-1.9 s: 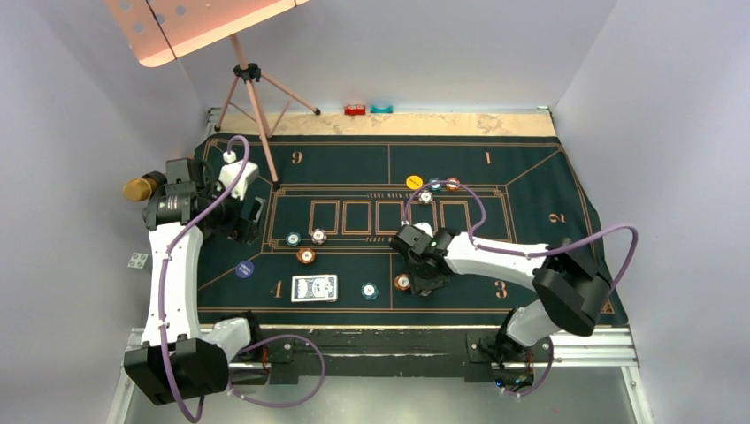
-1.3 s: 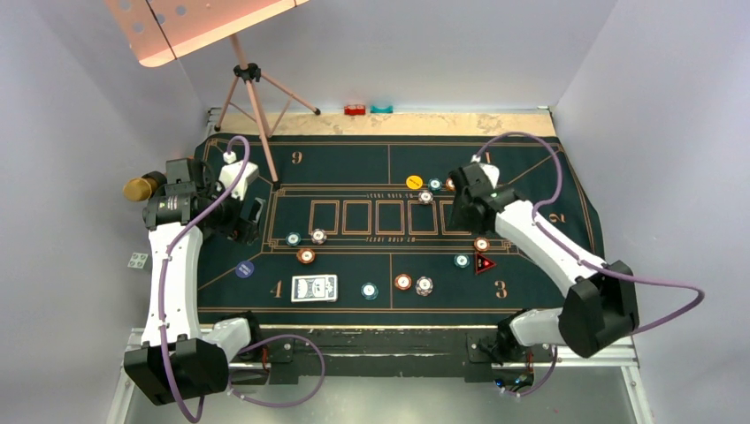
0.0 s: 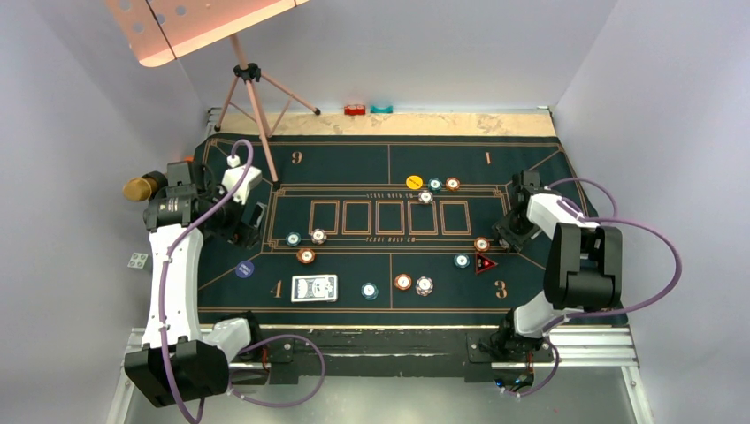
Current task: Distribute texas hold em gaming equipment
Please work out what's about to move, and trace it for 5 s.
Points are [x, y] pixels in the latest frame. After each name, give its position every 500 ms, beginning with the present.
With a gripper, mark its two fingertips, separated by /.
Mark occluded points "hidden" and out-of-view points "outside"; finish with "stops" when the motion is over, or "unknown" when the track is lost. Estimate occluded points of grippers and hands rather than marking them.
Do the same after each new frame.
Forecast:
robot's left gripper: [229, 221]/[259, 237] [230, 222]/[260, 238] [268, 238]/[286, 264] [297, 262]/[300, 294] [307, 265]/[305, 298] [310, 263]/[308, 296] [311, 265]/[308, 299] [311, 264]/[313, 297] [311, 265]/[315, 298] stops
robot's right gripper: [499, 241]/[509, 251] [496, 236]/[511, 250] [452, 196]/[473, 206] [440, 203]/[461, 208] [437, 202]/[458, 205] stops

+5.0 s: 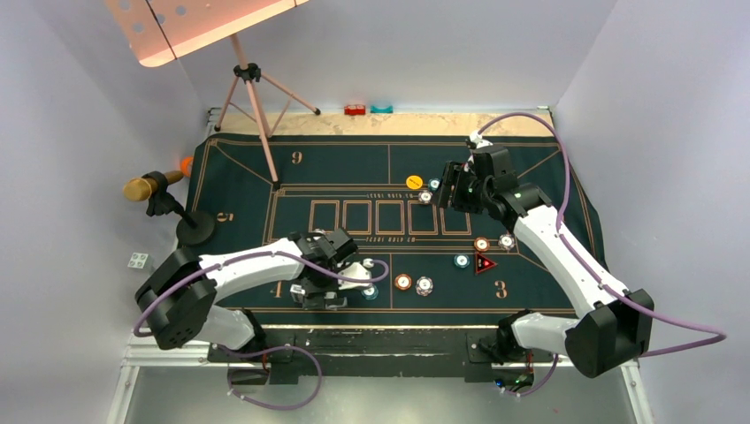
deck of playing cards: [315, 292] [319, 290] [319, 290] [319, 290] [320, 289] [320, 289] [321, 287] [330, 272] [350, 241] [353, 236] [358, 234]
blue-backed playing card: [315, 292] [319, 290] [319, 290] [319, 290] [320, 289] [320, 289] [321, 287] [330, 272] [350, 241] [353, 236] [358, 234]
robot's left gripper: [313, 270]/[313, 304] [315, 267]/[316, 301] [320, 263]/[316, 297] [322, 269]/[314, 301] [323, 266]/[315, 298] [327, 265]/[316, 296] [324, 274]/[317, 295] [334, 257]/[331, 282] [349, 229]/[352, 255] [350, 226]/[354, 252] [353, 220]/[357, 245]
robot's right gripper: [433, 199]/[453, 202] [433, 199]/[453, 202] [433, 198]/[453, 201] [432, 194]/[452, 196] [429, 196]/[448, 198] [429, 196]/[448, 198] [430, 197]/[448, 199] [400, 215]/[417, 218] [373, 224]/[385, 226] [362, 232]/[375, 233] [358, 231]/[361, 232]

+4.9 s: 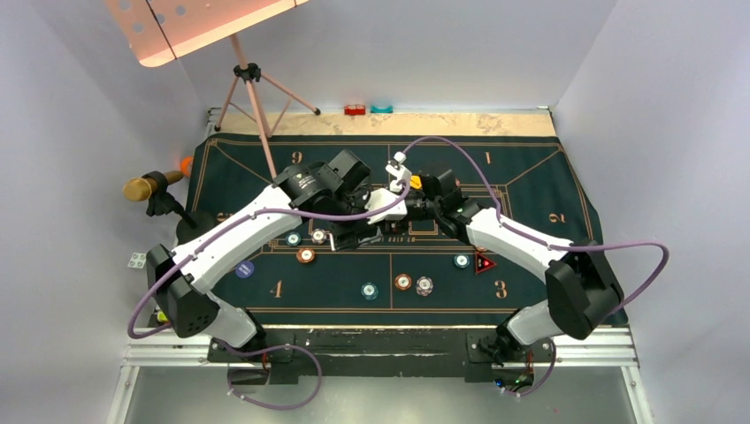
deck of playing cards: [357, 234] [358, 228] [358, 222] [357, 217] [356, 218] [352, 220] [351, 221] [350, 222] [348, 225] [346, 232] [344, 236]
blue-backed playing card: [357, 234] [358, 228] [358, 222] [357, 217] [356, 218] [352, 220] [351, 221] [350, 222] [349, 225] [346, 231] [347, 234]
robot's left gripper: [353, 220]/[357, 246] [350, 199]/[356, 235] [337, 211]/[344, 247] [343, 201]/[350, 237] [342, 208]/[346, 235] [340, 209]/[345, 242] [337, 210]/[341, 242] [336, 212]/[340, 238] [333, 218]/[336, 244] [332, 225]/[334, 251] [329, 229]/[332, 256]
robot's right gripper: [357, 231]/[363, 232] [359, 226]/[361, 227] [359, 219]/[361, 219] [356, 213]/[358, 214] [355, 214]/[357, 215] [348, 218]/[349, 219] [348, 218]/[349, 219] [348, 218]/[349, 219] [347, 222]/[352, 226] [349, 225]/[354, 229] [352, 228]/[356, 231]

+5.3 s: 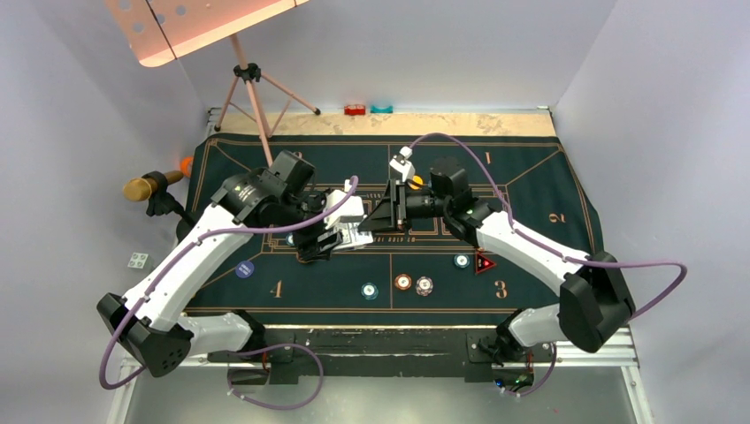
blue-backed playing card: [352, 234] [353, 236] [354, 238] [354, 238] [364, 233] [380, 222] [388, 214] hidden hidden hidden hidden
robot's right gripper: [360, 228]/[363, 230] [373, 223]/[375, 224] [374, 224]/[382, 228] [351, 235]/[360, 238] [363, 232]/[364, 233] [388, 217]/[388, 217] [363, 218]/[363, 218] [315, 212]/[315, 212] [300, 212]/[302, 213] [305, 205]/[321, 209] [344, 171]/[363, 179]

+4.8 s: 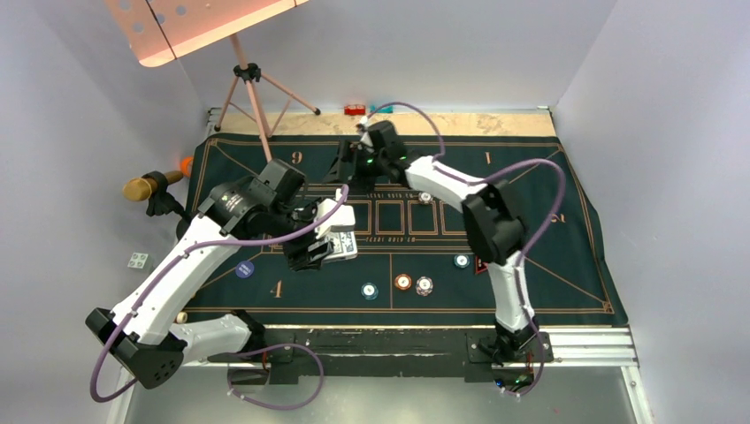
deck of playing cards: [334, 246] [338, 242] [341, 239] [342, 237] stops
blue-backed playing card: [335, 245] [339, 241] [342, 238] [344, 235] [346, 234] [351, 232] [360, 228] [370, 223] [382, 218] [382, 223] [379, 225]
robot's left gripper: [320, 239]/[322, 266] [322, 235]/[326, 262] [327, 232]/[330, 258] [329, 228]/[332, 254] stops
robot's right gripper: [324, 182]/[345, 189] [353, 199]/[366, 205] [344, 224]/[354, 226] [345, 231]/[352, 233] [353, 231]/[358, 233] [362, 229]/[365, 231] [374, 221]/[376, 222] [382, 215]/[382, 215] [399, 201]/[399, 201] [398, 210]/[398, 210] [388, 218]/[388, 218]

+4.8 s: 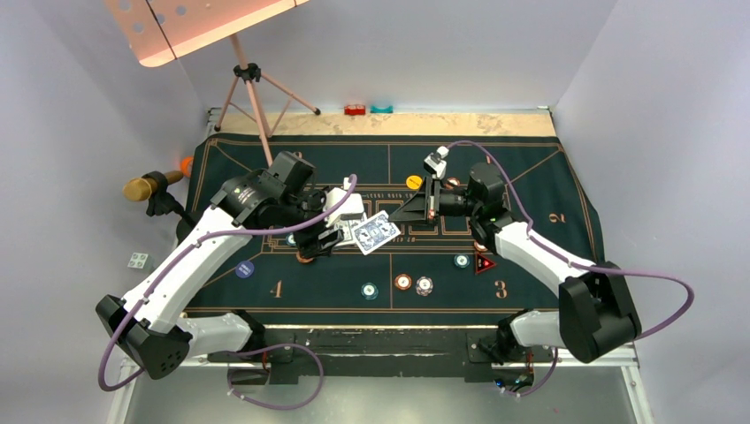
blue-backed playing card: [375, 233] [385, 211] [394, 189] [407, 153] [431, 150] [434, 163] stops
robot's right gripper: [389, 218]/[389, 218] [390, 209]/[390, 209] [409, 180]/[409, 180] [422, 142]/[422, 142] [445, 143]/[445, 143] [447, 155]/[452, 160] [435, 133]/[453, 148] [360, 197]/[376, 201] [352, 224]/[360, 226] [350, 229]/[354, 231] [354, 230]/[356, 232]

